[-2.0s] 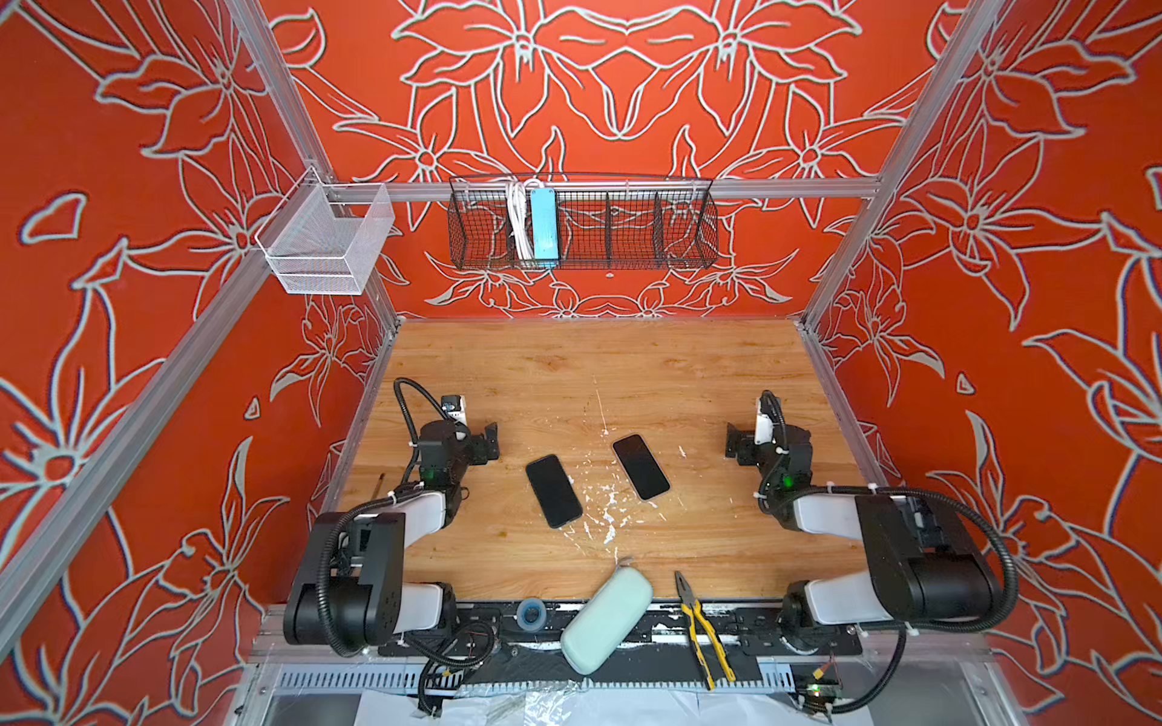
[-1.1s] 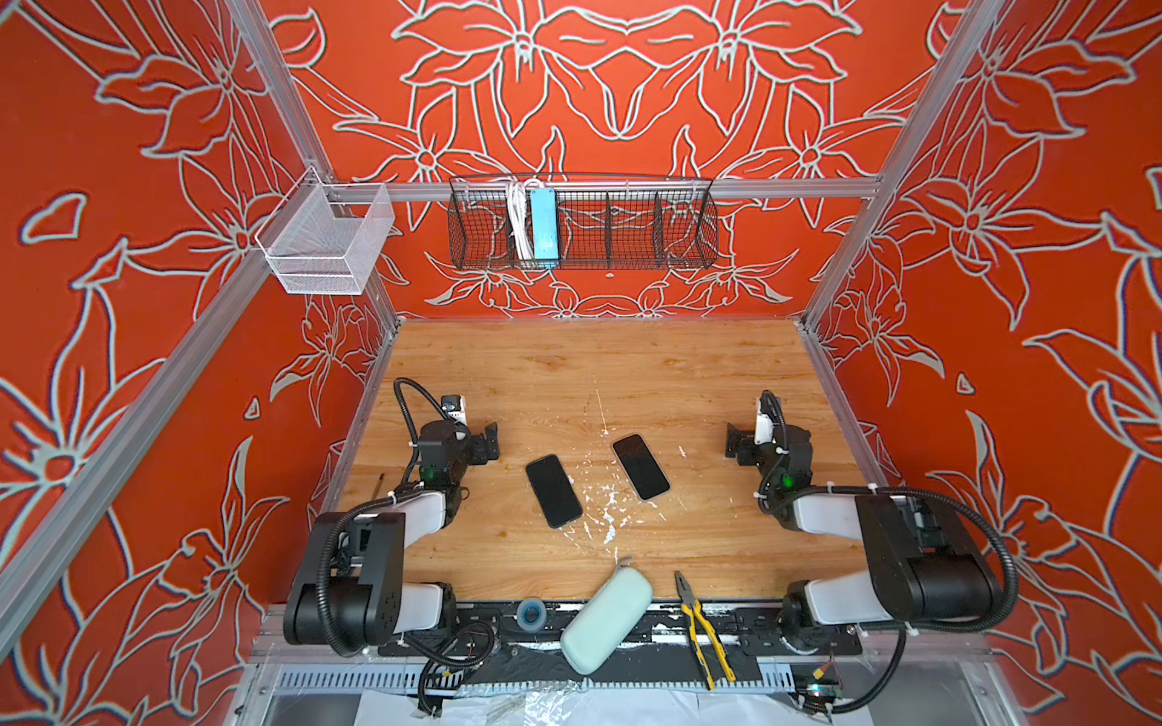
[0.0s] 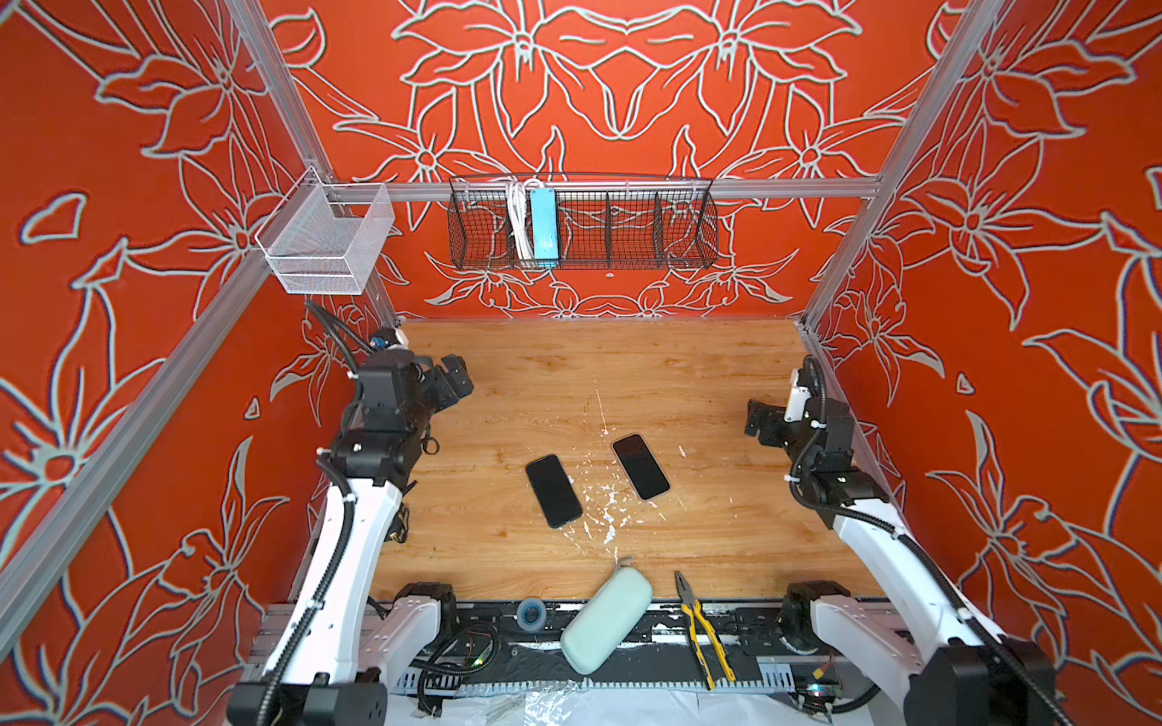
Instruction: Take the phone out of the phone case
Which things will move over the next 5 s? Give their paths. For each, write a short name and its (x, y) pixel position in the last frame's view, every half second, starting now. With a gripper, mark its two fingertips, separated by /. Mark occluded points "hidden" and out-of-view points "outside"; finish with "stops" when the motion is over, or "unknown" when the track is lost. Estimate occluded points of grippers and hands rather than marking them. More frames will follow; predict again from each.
robot's left gripper: (415, 384)/(460, 362) (475, 367)/(521, 353) (500, 389)/(541, 376) stops
robot's right gripper: (749, 399)/(795, 406) (745, 405)/(791, 411) (691, 428)/(733, 426) (661, 441)/(703, 435) (647, 459)/(688, 450) (633, 470)/(671, 459) (625, 473)/(662, 459) (625, 476)/(659, 462) stops

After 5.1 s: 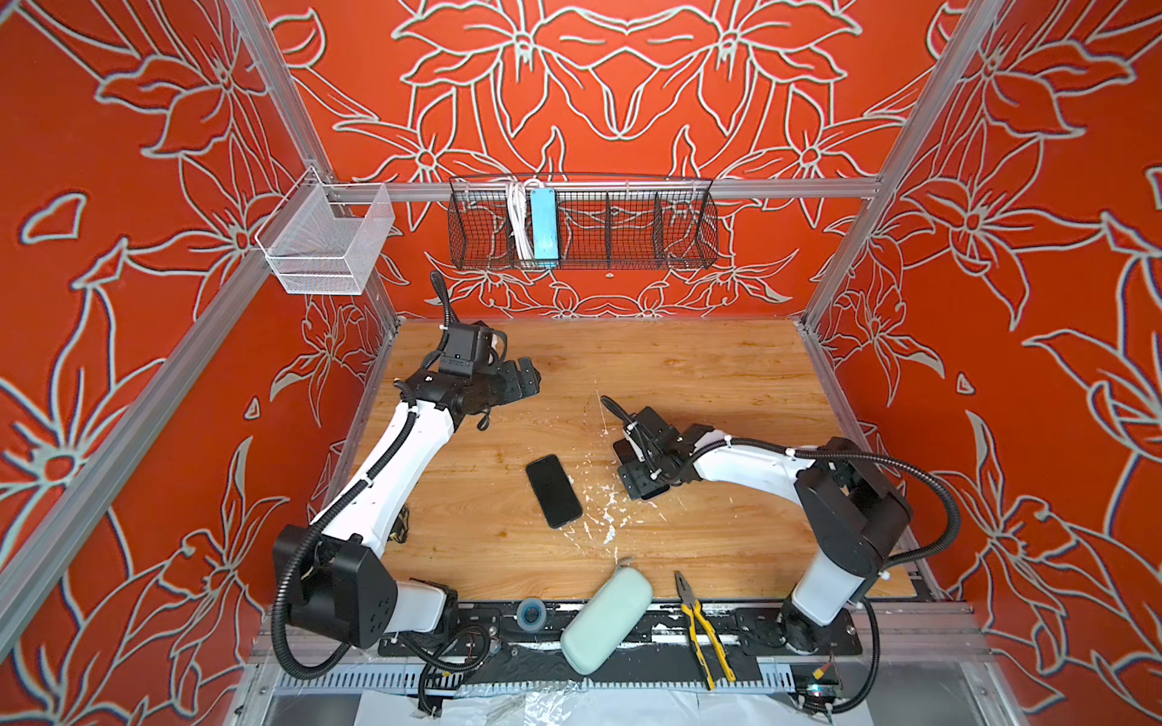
robot's left gripper: (497, 391)/(538, 376) (497, 391)/(538, 376) (497, 391)/(538, 376) (496, 390)/(538, 376) (496, 390)/(537, 376) (496, 390)/(537, 376) (498, 392)/(538, 376) (542, 433)/(577, 414) (581, 452)/(612, 431) (598, 451)/(617, 437) (606, 446)/(615, 438)

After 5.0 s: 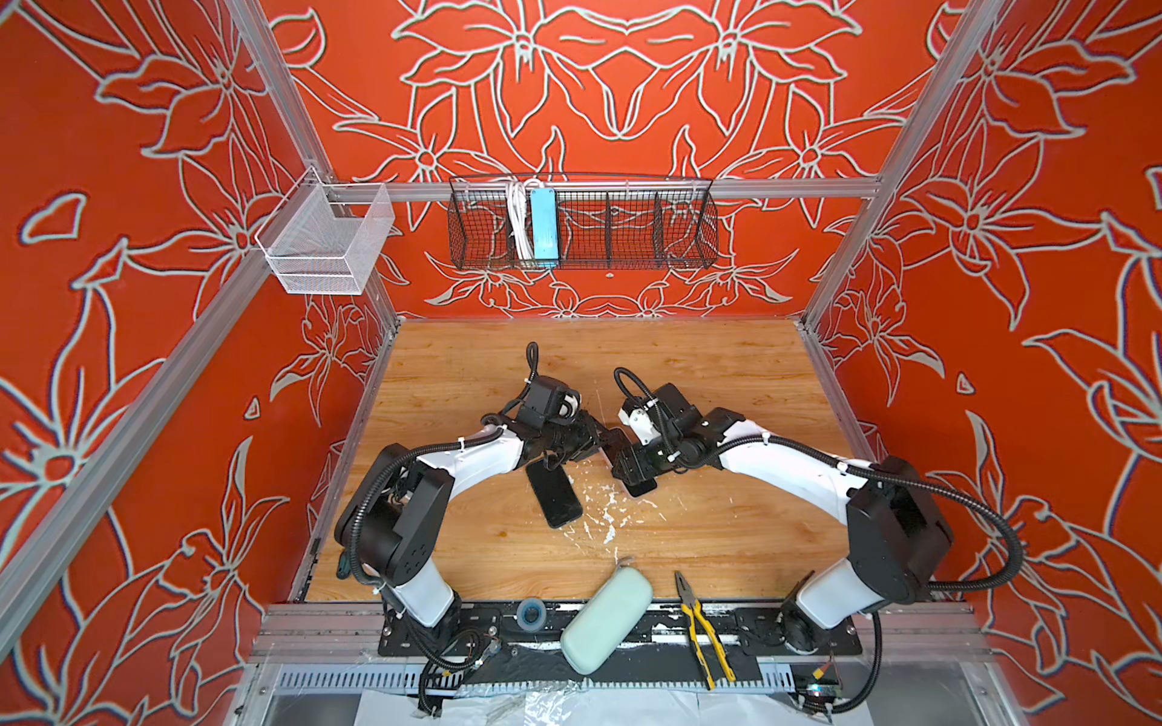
black phone in pale pink case: (628, 461) (628, 461) (628, 460) (629, 458) (629, 453) (622, 440) (605, 418) (589, 396) (592, 383) stops
robot's left gripper: (606, 446)/(615, 438) (612, 443)/(614, 441) (612, 442)/(614, 440) (614, 440)/(616, 438) (614, 439)/(616, 437) (610, 418)/(612, 416) (586, 405)/(588, 404) (565, 386)/(566, 384) (571, 377)/(571, 375) stops
robot's right gripper: (612, 472)/(638, 463) (612, 470)/(638, 463) (612, 469)/(638, 462) (614, 467)/(640, 460) (610, 458)/(639, 451) (639, 428)/(663, 431) (642, 421)/(659, 428) (639, 418)/(650, 427) (636, 416)/(643, 425) (624, 421)/(631, 428) (614, 418)/(619, 423)

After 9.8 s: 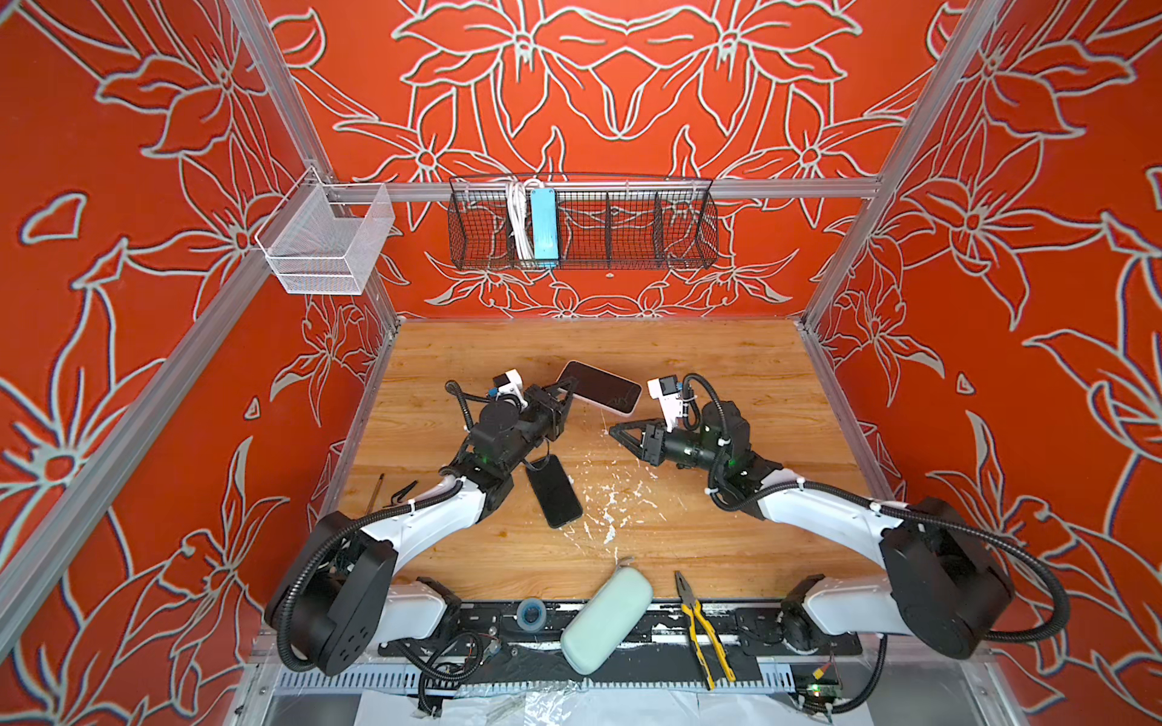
robot's right gripper: (608, 432)/(613, 429) (618, 431)/(623, 432) (619, 414)/(620, 418) (616, 405)/(616, 408) (614, 407)/(614, 410) (614, 409)/(614, 410) (613, 408)/(614, 408) (613, 411)/(614, 411) stops

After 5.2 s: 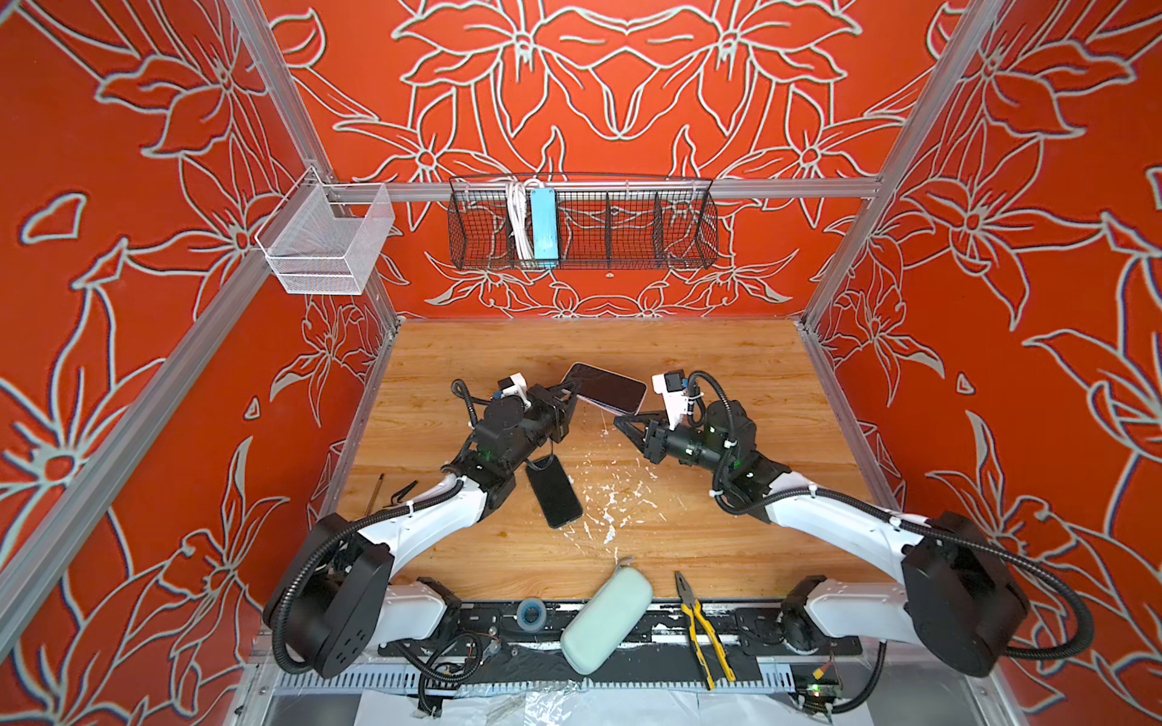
black phone in pale pink case: (603, 388) (604, 381) (602, 366) (599, 365) (594, 377) (586, 386) (581, 398) (580, 402) (584, 407) (590, 419) (590, 422)
robot's left gripper: (578, 384)/(578, 381) (580, 385)/(580, 382) (576, 356)/(577, 354) (581, 344)/(583, 344) (583, 354)/(584, 355) (573, 357)/(574, 359) (573, 372)/(573, 373) (574, 377)/(575, 378) (577, 381)/(577, 382) (584, 392)/(585, 393) (584, 393)/(584, 395)
robot's right gripper: (615, 420)/(618, 418) (616, 428)/(624, 423) (640, 449)/(654, 436) (647, 443)/(663, 423) (645, 437)/(658, 413) (629, 446)/(639, 417) (619, 453)/(630, 425) (614, 459)/(625, 431) (609, 467)/(618, 439) (604, 471)/(612, 443) (602, 471)/(607, 449)

